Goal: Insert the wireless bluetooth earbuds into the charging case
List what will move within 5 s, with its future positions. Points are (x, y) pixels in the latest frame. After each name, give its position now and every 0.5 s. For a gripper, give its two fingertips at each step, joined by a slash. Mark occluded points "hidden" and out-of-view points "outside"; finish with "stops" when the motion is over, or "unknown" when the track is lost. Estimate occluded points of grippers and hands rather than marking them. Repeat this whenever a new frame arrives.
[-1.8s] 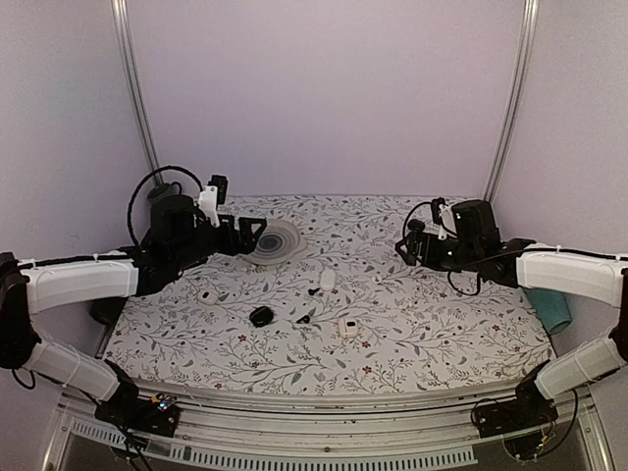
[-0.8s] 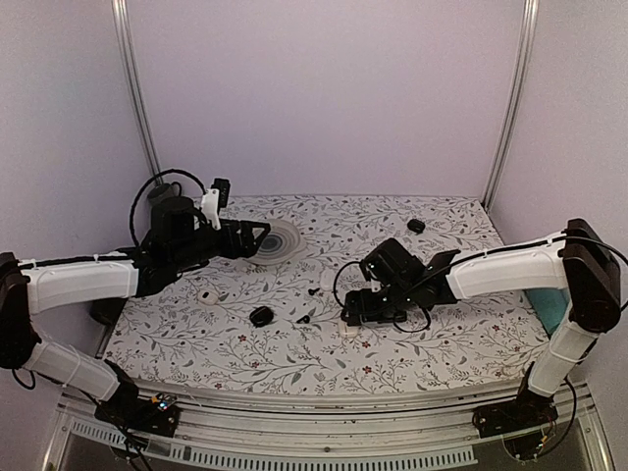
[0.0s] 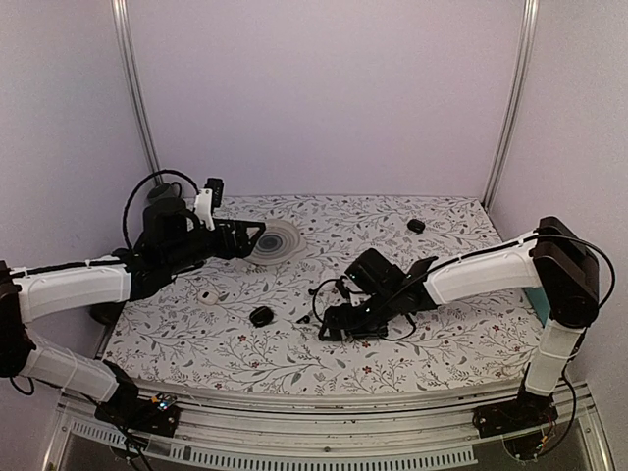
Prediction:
robot's left gripper: (236, 224)/(264, 226) (234, 224)/(262, 227) (234, 225)/(261, 227) (232, 225)/(260, 228) (232, 224)/(259, 227) (231, 228)/(259, 229) (230, 228)/(257, 228) (231, 232)/(258, 228) (243, 250)/(267, 241) (258, 268)/(278, 256) (277, 279)/(293, 270)
robot's right gripper: (320, 338)/(352, 337) (327, 326)/(359, 322) (325, 327)/(355, 316) (317, 329)/(343, 315) (321, 346)/(346, 333) (320, 338)/(345, 326) (325, 344)/(352, 333) (325, 342)/(348, 333) (325, 338)/(344, 330) (330, 333)/(349, 326) (321, 313)/(341, 308)

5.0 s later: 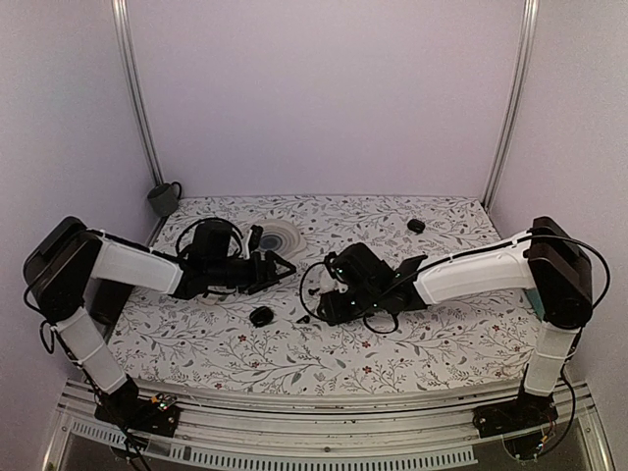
white charging case: hidden hidden hidden hidden hidden (327, 262) (329, 255) (332, 257) (334, 258) (333, 250) (332, 236)
robot's left gripper: (280, 279)/(295, 270) (302, 280)/(315, 274) (311, 285)/(322, 281) (317, 284)/(323, 282) (320, 279)/(324, 278) (317, 264)/(321, 263) (323, 250)/(324, 252) (326, 249)/(327, 252) (332, 252)/(332, 255) (333, 249)/(333, 253) (324, 242)/(324, 249)
robot's right gripper: (321, 311)/(340, 306) (314, 293)/(332, 288) (314, 292)/(332, 287) (314, 292)/(332, 287) (309, 292)/(335, 284) (326, 290)/(354, 282) (343, 265)/(350, 262) (341, 261)/(344, 260) (340, 259)/(343, 259) (340, 258)/(341, 258) (339, 239)/(340, 239)

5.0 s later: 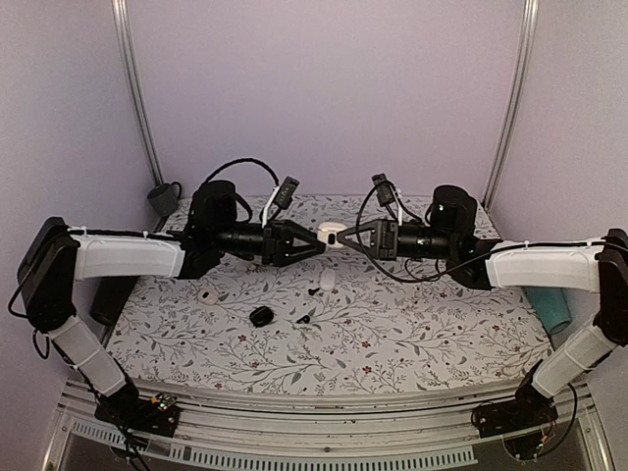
white charging case: (332, 235) (332, 217) (328, 213) (328, 212) (328, 212) (327, 219) (327, 222) (328, 219) (329, 223) (326, 222) (326, 227)
robot's left gripper: (323, 242)/(323, 248) (320, 226)/(321, 228) (320, 217)/(320, 219) (322, 217)/(322, 219) (323, 218)/(323, 219) (326, 225)/(326, 227) (326, 228)/(326, 231) (326, 226)/(326, 228) (327, 228)/(327, 231) (323, 226)/(323, 231) (323, 230)/(323, 235)
robot's right gripper: (339, 238)/(340, 238) (337, 222)/(339, 222) (333, 217)/(334, 217) (333, 216)/(334, 215) (332, 217)/(333, 217) (331, 224)/(332, 223) (333, 226)/(334, 226) (336, 223)/(337, 222) (337, 225)/(339, 225) (342, 227)/(348, 225) (339, 225)/(346, 222)

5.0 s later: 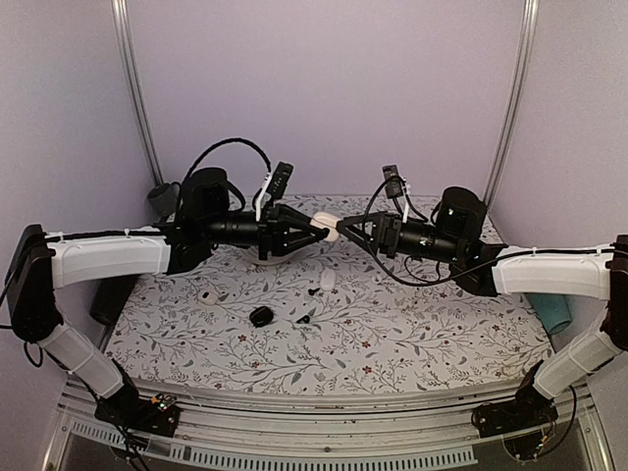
white charging case: (326, 227) (325, 226) (312, 222) (299, 217) (290, 215) (286, 214) (286, 217) (286, 217) (286, 218) stops
robot's left gripper: (323, 230)/(323, 235) (321, 232)/(321, 238) (314, 233)/(316, 239) (294, 217)/(297, 223) (289, 222)/(291, 229) (284, 220)/(286, 227) (285, 224)/(288, 231) (284, 223)/(287, 230) (284, 223)/(287, 231) (286, 226)/(288, 233) (287, 228)/(290, 235)
robot's right gripper: (339, 225)/(346, 222) (340, 216)/(350, 215) (346, 218)/(356, 217) (375, 240)/(398, 245) (400, 291)/(422, 299) (404, 296)/(422, 305) (399, 299)/(414, 310) (393, 293)/(406, 300) (393, 296)/(408, 298) (391, 299)/(405, 298) (395, 301)/(409, 299)

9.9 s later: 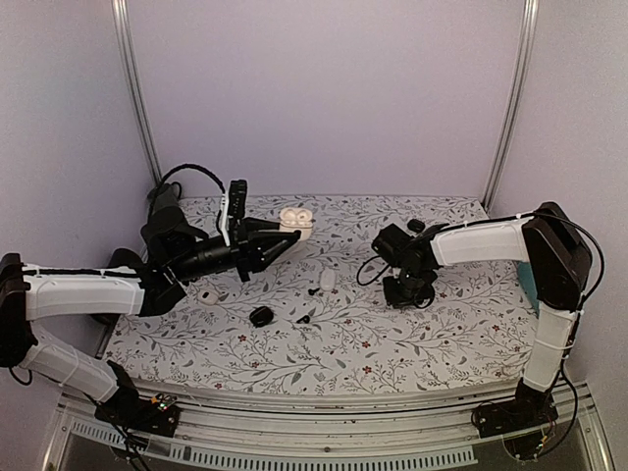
white earbud: (409, 308) hidden hidden hidden hidden hidden hidden (379, 287) (375, 279) (371, 268) (370, 249)
robot's right gripper: (397, 303)/(405, 302) (399, 307)/(407, 306) (398, 309)/(410, 308) (397, 307)/(408, 308) (399, 306)/(407, 307) (397, 306)/(405, 307) (393, 305)/(399, 305) (378, 289)/(383, 288) (373, 273)/(378, 272) (369, 264)/(373, 263) (367, 246)/(371, 246)

